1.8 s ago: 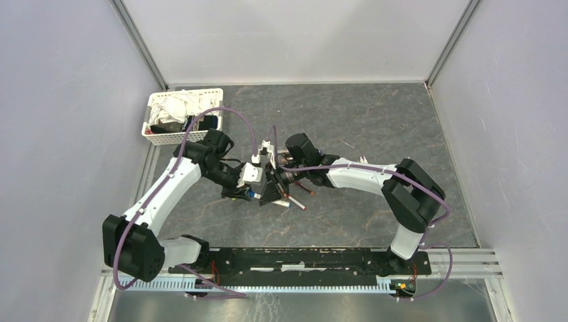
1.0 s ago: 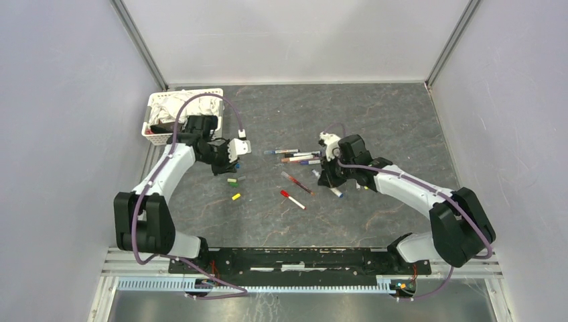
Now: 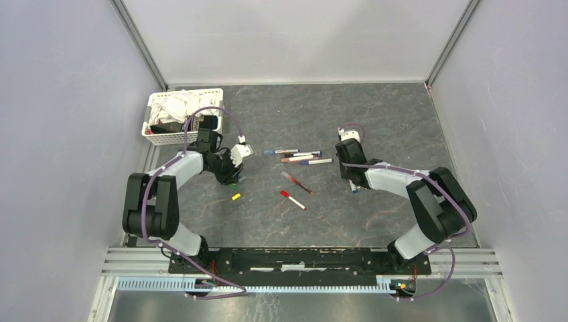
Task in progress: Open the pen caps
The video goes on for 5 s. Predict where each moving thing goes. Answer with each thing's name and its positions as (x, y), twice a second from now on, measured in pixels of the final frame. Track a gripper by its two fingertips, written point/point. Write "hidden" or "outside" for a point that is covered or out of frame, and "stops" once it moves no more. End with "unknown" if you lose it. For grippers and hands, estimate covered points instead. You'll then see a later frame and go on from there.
white marker with purple end: (316, 162) (316, 162) (316, 162) (316, 168) (312, 178) (288, 191) (278, 196) (277, 197) (276, 197) (280, 191) (315, 181)
purple cap: (304, 163) (304, 163) (304, 163) (306, 163) (302, 171) (276, 185) (265, 191) (263, 192) (261, 193) (260, 182) hidden
robot's left gripper: (235, 175)/(238, 181) (231, 132)/(241, 153) (223, 126)/(237, 149) (224, 132)/(237, 154) (231, 141)/(240, 165) (249, 173)/(249, 196) (262, 184)/(259, 201) (262, 197)/(262, 198) (262, 197)/(262, 197) (259, 185)/(259, 186) (235, 168)/(235, 169)
robot's right gripper: (347, 170)/(352, 169) (330, 156)/(343, 152) (313, 163)/(324, 156) (316, 170)/(321, 166) (314, 181)/(314, 181) (290, 193)/(290, 193) (280, 198)/(280, 198) (277, 197)/(277, 197) (269, 203)/(270, 198) (272, 192)/(272, 192) (311, 185)/(312, 185)

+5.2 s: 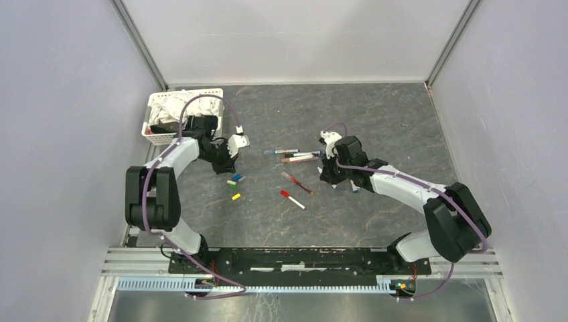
white marker with purple end: (328, 178) (338, 176) (342, 177) hidden (342, 177) (342, 177) (342, 177) hidden hidden hidden hidden
white marker with red end: (293, 199) (293, 199) (293, 199) (293, 199) (292, 200) (285, 201) (274, 204) (270, 209) (271, 206) (284, 202) (312, 194)
red cap: (285, 193) (285, 193) (285, 193) (285, 193) (284, 194) (276, 196) (264, 199) (260, 205) (260, 203) (253, 189) (241, 168)
robot's left gripper: (235, 169)/(235, 170) (232, 171)/(236, 179) (231, 145)/(240, 163) (212, 120)/(230, 137) (213, 127)/(232, 142) (236, 170)/(246, 188) (256, 190)/(256, 213) (259, 202)/(258, 211) (259, 207)/(259, 207) (259, 198)/(259, 199) (239, 169)/(239, 169)
robot's right gripper: (323, 177)/(323, 176) (335, 174)/(336, 174) (338, 173)/(344, 171) (306, 181)/(312, 177) (295, 205)/(300, 200) (291, 204)/(291, 204) (275, 206)/(275, 206) (273, 211)/(273, 211) (269, 213)/(270, 207) (269, 207)/(269, 207) (304, 198)/(305, 197)

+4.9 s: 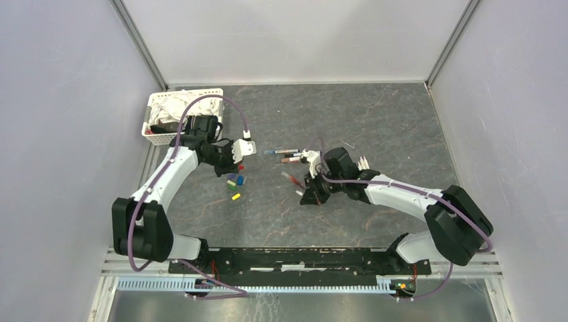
white marker with red end: (308, 197) (329, 182) (337, 178) (343, 180) hidden hidden hidden (343, 180) (343, 180) (343, 180) hidden
thin dark red pen: (298, 183) (298, 183) (298, 183) (298, 183) (298, 183) (293, 188) (281, 199) (276, 202) (278, 202) (285, 196) (301, 191)
clear cap: (286, 175) (286, 175) (286, 175) (286, 175) (286, 175) (280, 180) (267, 192) (262, 197) (261, 199) (262, 190) (258, 181)
robot's left gripper: (238, 169)/(239, 170) (238, 173)/(239, 174) (237, 170)/(242, 177) (236, 135)/(248, 155) (233, 134)/(246, 154) (241, 158)/(249, 179) (255, 182)/(256, 205) (262, 194)/(262, 203) (263, 200)/(263, 203) (262, 195)/(262, 198) (246, 175)/(246, 178)
robot's right gripper: (301, 201)/(302, 201) (328, 181)/(329, 180) (332, 175)/(336, 174) (332, 173)/(341, 169) (299, 188)/(307, 181) (299, 188)/(299, 188) (286, 203)/(286, 203) (279, 203)/(279, 203) (273, 204)/(274, 198) (273, 205)/(273, 205) (297, 203)/(297, 203)

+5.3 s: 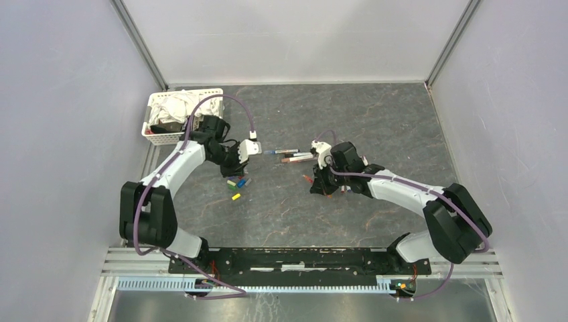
thin dark red pen: (317, 186) (338, 178) stops
white marker with brown end: (297, 159) (297, 159) (297, 159) (297, 159) (297, 160) (298, 161) (298, 165) (297, 170) (298, 171) (297, 172) (282, 187)
brown cap: (285, 160) (285, 160) (285, 160) (285, 160) (285, 160) (285, 158) (286, 160) (286, 165) (287, 165) (287, 165) (269, 180)
pink pen: (303, 160) (303, 160) (303, 160) (303, 160) (303, 161) (303, 166) (304, 171) (304, 177) (304, 181) (300, 189) (299, 192)
translucent pink cap: (290, 162) (290, 162) (290, 162) (290, 162) (290, 162) (291, 163) (293, 166) (294, 172) (293, 176) (290, 184) hidden
robot's left gripper: (243, 172)/(244, 174) (245, 171)/(246, 173) (242, 166)/(247, 175) (234, 126)/(248, 145) (228, 128)/(243, 146) (227, 133)/(243, 151) (227, 134)/(243, 152) (228, 135)/(243, 153) (229, 135)/(243, 153) (235, 151)/(245, 171) (247, 170)/(249, 192)
robot's right gripper: (311, 190)/(312, 190) (332, 178)/(333, 178) (332, 176)/(337, 175) (329, 165)/(336, 164) (293, 149)/(300, 142) (297, 164)/(300, 159) (296, 165)/(297, 163) (298, 171)/(299, 169) (300, 175)/(302, 171) (300, 173)/(300, 173) (280, 182)/(280, 182)

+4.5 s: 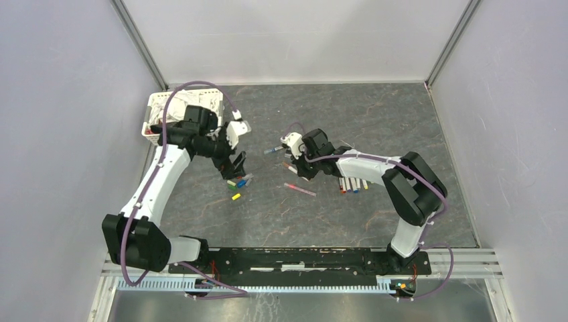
white marker with brown end: (297, 172) (281, 188) (269, 200) (269, 202) (271, 200) (275, 194) (304, 207) (321, 191) (333, 179) stops
brown cap: (287, 165) (268, 182) (255, 194) (255, 197) (255, 194) (260, 187) (226, 164) hidden hidden hidden (238, 170)
robot's left gripper: (236, 153)/(245, 173) (247, 170)/(249, 192) (255, 188)/(253, 202) (257, 200)/(257, 201) (259, 198)/(259, 199) (259, 190)/(259, 190) (225, 167)/(225, 167) (235, 176)/(235, 176) (236, 172)/(239, 178) (235, 164)/(240, 174) (220, 126)/(232, 148)
robot's right gripper: (299, 173)/(299, 173) (279, 184)/(279, 184) (273, 201)/(273, 201) (272, 203)/(273, 202) (264, 205)/(265, 201) (267, 199)/(267, 198) (297, 211)/(297, 211) (322, 178)/(323, 178) (328, 177)/(331, 176) (328, 173)/(333, 171) (297, 193)/(305, 185)

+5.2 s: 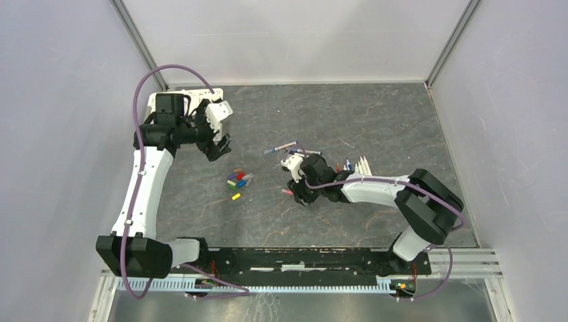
pink pen: (298, 195) (297, 195) (283, 204) (273, 210) (274, 206) (275, 203) (278, 193) (314, 195) (333, 178) stops
translucent pink cap: (287, 191) (286, 190) (271, 198) (260, 205) (261, 201) (263, 198) (264, 184) hidden hidden (248, 153) (248, 153)
robot's left gripper: (218, 126)/(231, 148) (229, 148)/(238, 168) (249, 180)/(249, 201) (261, 197)/(259, 212) (261, 204)/(261, 206) (262, 200)/(262, 202) (265, 187)/(264, 189) (243, 170)/(244, 173) (245, 164)/(246, 166) (241, 150)/(251, 167) (221, 114)/(238, 133)
robot's right gripper: (296, 199)/(302, 192) (297, 196)/(297, 196) (279, 203)/(279, 203) (272, 211)/(272, 211) (270, 208)/(271, 204) (268, 208)/(268, 205) (276, 198)/(276, 198) (309, 198)/(309, 198) (331, 175)/(331, 175) (331, 175)/(335, 174) (327, 163)/(333, 162)

